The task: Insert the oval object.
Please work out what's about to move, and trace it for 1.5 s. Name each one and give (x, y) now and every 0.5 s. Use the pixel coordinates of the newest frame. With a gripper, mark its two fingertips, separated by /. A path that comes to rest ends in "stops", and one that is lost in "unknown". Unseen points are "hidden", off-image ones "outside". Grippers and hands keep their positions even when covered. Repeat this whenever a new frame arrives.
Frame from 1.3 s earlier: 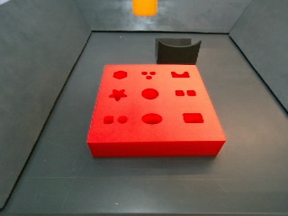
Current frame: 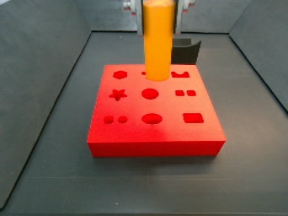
orange oval peg: (158, 40) (160, 69) (158, 88) (153, 96)
robot gripper: (140, 35)/(177, 33) (143, 65)/(177, 65) (143, 85)/(174, 85) (139, 92)/(167, 92)

